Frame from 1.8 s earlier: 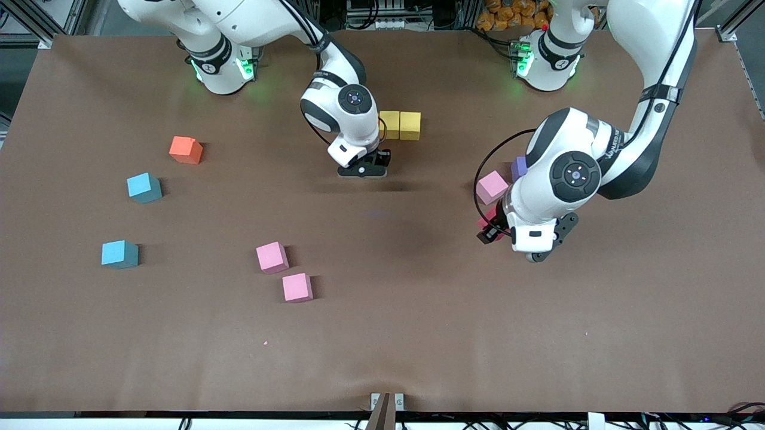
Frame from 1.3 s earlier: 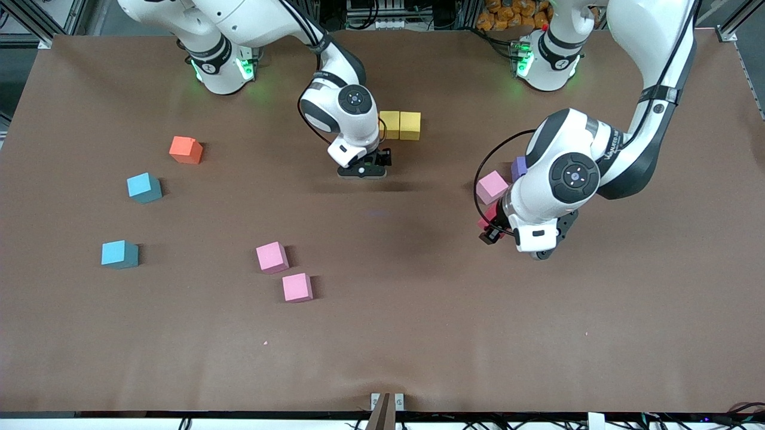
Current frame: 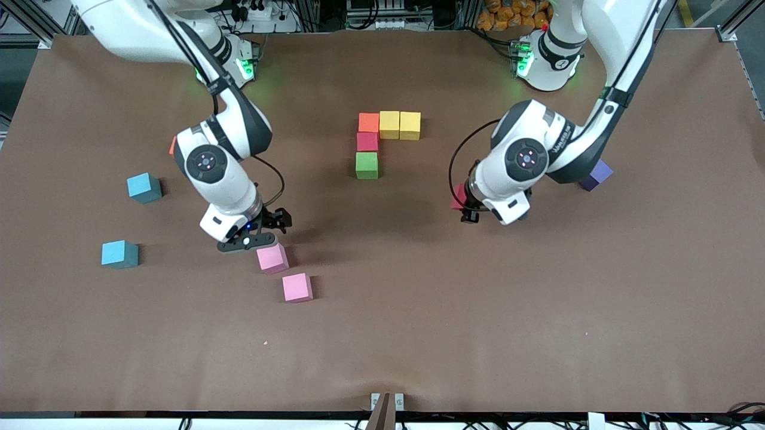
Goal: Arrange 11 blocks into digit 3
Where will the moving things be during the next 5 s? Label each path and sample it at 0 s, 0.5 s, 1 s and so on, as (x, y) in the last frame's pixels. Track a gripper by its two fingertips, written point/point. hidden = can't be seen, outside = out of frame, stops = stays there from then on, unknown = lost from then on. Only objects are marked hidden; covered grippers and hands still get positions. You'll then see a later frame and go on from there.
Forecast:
red cube: (464, 198) (445, 187) (428, 176) (413, 173) (405, 172) (398, 173) (393, 171) stops
pink cube: (273, 258) (273, 258) (273, 258) (273, 258) (267, 256) (274, 251) (297, 240) (309, 233) (318, 227) (325, 222) (323, 222)
robot's left gripper: (463, 210)/(466, 189) (448, 200)/(446, 180) (431, 186)/(428, 167) (416, 183)/(413, 166) (402, 181)/(401, 163) (397, 183)/(397, 166) (392, 180)/(392, 163) (391, 178)/(390, 162) (390, 178)/(390, 161) (388, 177)/(388, 161) (389, 179)/(388, 154)
robot's right gripper: (249, 238)/(282, 232) (255, 260)/(287, 248) (252, 267)/(282, 253) (257, 268)/(285, 254) (256, 264)/(275, 255) (258, 255)/(277, 248) (286, 242)/(305, 239) (301, 230)/(321, 230) (307, 225)/(326, 226) (313, 220)/(332, 222) (310, 217)/(329, 220)

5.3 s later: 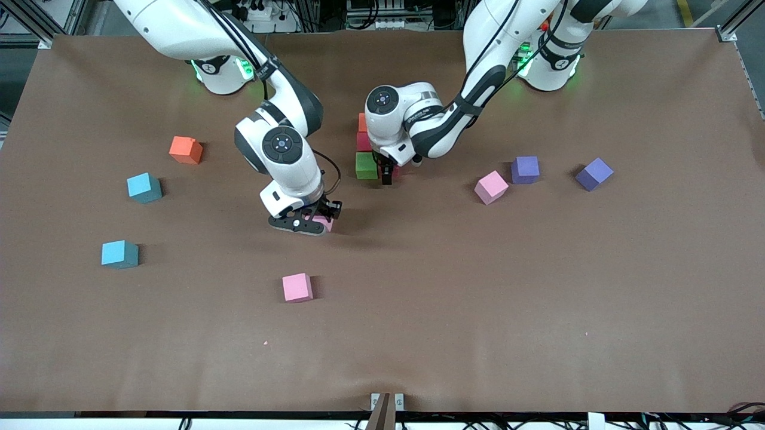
pink cube: (320, 221) (323, 220) (335, 211) (342, 205) hidden hidden hidden hidden hidden hidden hidden
robot's left gripper: (388, 181)/(387, 155) (389, 184)/(388, 158) (392, 185)/(391, 158) (391, 179)/(390, 151) (412, 188)/(410, 159) (445, 207)/(445, 176) (476, 225)/(482, 193) (491, 229)/(505, 199) (491, 219)/(513, 194) (478, 204)/(503, 182) (484, 197)/(508, 176)
robot's right gripper: (310, 216)/(328, 219) (311, 217)/(330, 220) (325, 207)/(343, 210) (332, 201)/(350, 204) (345, 188)/(362, 193) (353, 186)/(370, 188) (361, 187)/(378, 187) stops

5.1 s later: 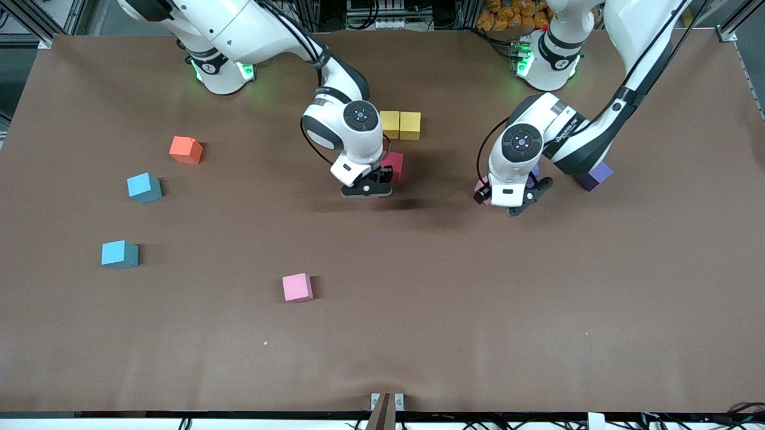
pink cube: (491, 188) (491, 188) (490, 188) (490, 189) (490, 189) (489, 190) (481, 191) (456, 184) (437, 177) (420, 170) (419, 170)
robot's left gripper: (485, 197)/(509, 176) (482, 196)/(505, 175) (480, 194)/(503, 174) (479, 193)/(502, 174) (477, 193)/(500, 174) (481, 192)/(496, 179) (474, 193)/(485, 181) (449, 187)/(456, 171) (425, 182)/(428, 165) (416, 175)/(415, 159) (415, 177)/(414, 161)
robot's right gripper: (357, 188)/(377, 187) (348, 191)/(379, 190) (315, 219)/(349, 219) (267, 271)/(302, 264) (263, 293)/(296, 282) (275, 293)/(307, 281) (276, 300)/(307, 289) (277, 299)/(308, 288) (280, 299)/(305, 290) (281, 300)/(300, 293) (293, 288)/(313, 283)

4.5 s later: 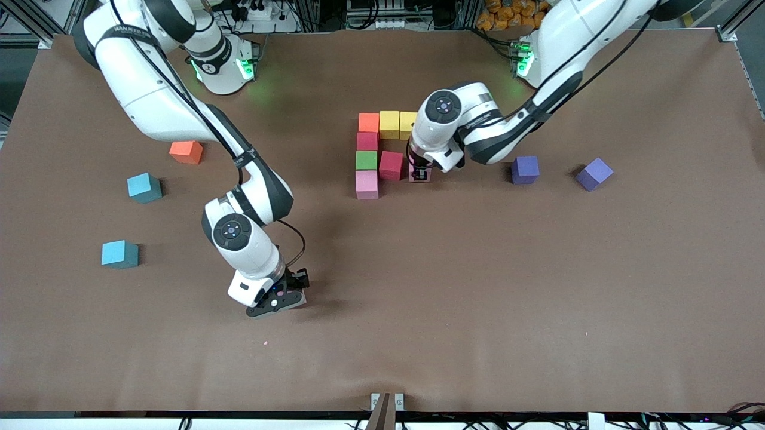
pink cube: (292, 293) (304, 281) (314, 266) (321, 253) (327, 246) (340, 238) (352, 231) (359, 226) (362, 218) hidden hidden
robot's right gripper: (281, 300)/(300, 294) (292, 288)/(312, 283) (300, 269)/(320, 265) (311, 248)/(331, 246) (316, 243)/(336, 243) (335, 229)/(354, 230) (344, 224)/(363, 226) (349, 225)/(367, 227) (353, 218)/(371, 219) (357, 211)/(374, 212) (356, 210)/(374, 210)

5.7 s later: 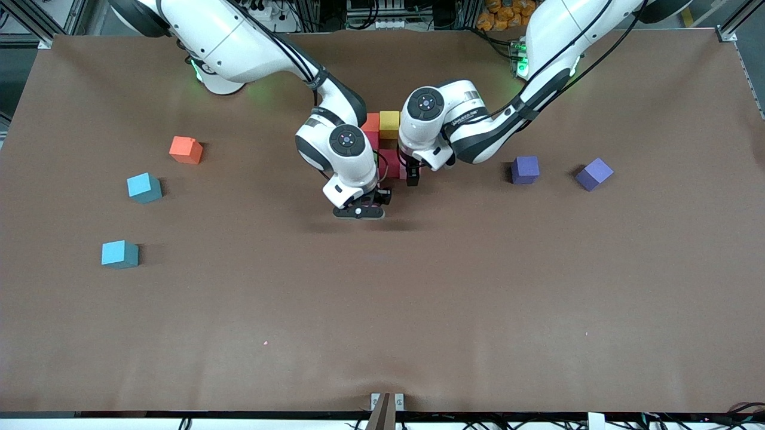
robot's left gripper: (410, 180)/(408, 152) (415, 188)/(412, 159) (428, 196)/(424, 166) (443, 206)/(442, 175) (465, 215)/(471, 183) (474, 209)/(491, 180) (504, 201)/(534, 184) (517, 195)/(550, 186) (517, 187)/(549, 183) (509, 178)/(540, 175) (509, 170)/(540, 168)
robot's right gripper: (359, 206)/(378, 207) (359, 207)/(376, 207) (356, 207)/(376, 206) (351, 205)/(381, 206) (332, 202)/(367, 206) (243, 206)/(283, 205) (132, 181)/(178, 179) (94, 164)/(143, 165) (84, 160)/(134, 161) (48, 160)/(96, 166) (62, 161)/(111, 164)

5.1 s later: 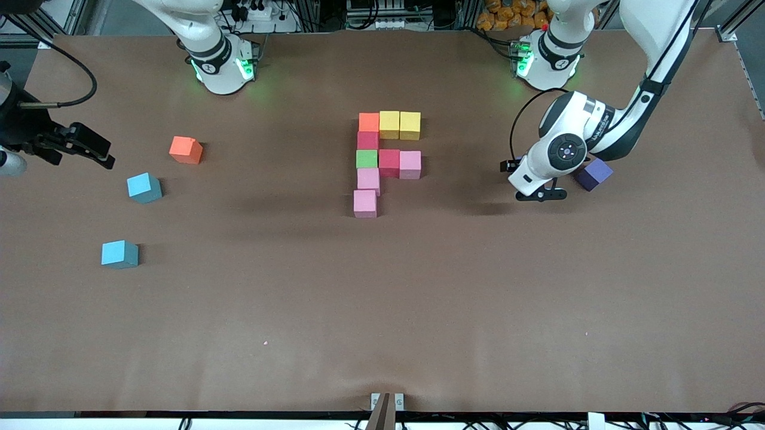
purple cube: hidden hidden (527, 171) (527, 177) (514, 191) (474, 201) (433, 206) (406, 211) (398, 211) (394, 210) (390, 208)
robot's left gripper: (510, 169)/(541, 167) (515, 167)/(545, 165) (520, 173)/(549, 169) (520, 175)/(538, 171) (514, 197)/(530, 189) (474, 214)/(484, 199) (429, 214)/(434, 196) (406, 224)/(406, 206) (401, 223)/(401, 205) (393, 220)/(392, 203) (391, 219)/(391, 202)
robot's right gripper: (63, 161)/(111, 165) (63, 162)/(112, 165) (59, 162)/(108, 167) (55, 162)/(104, 167) (73, 165)/(123, 167) (42, 177)/(93, 178) (28, 182)/(79, 185) (39, 186)/(89, 187) stops

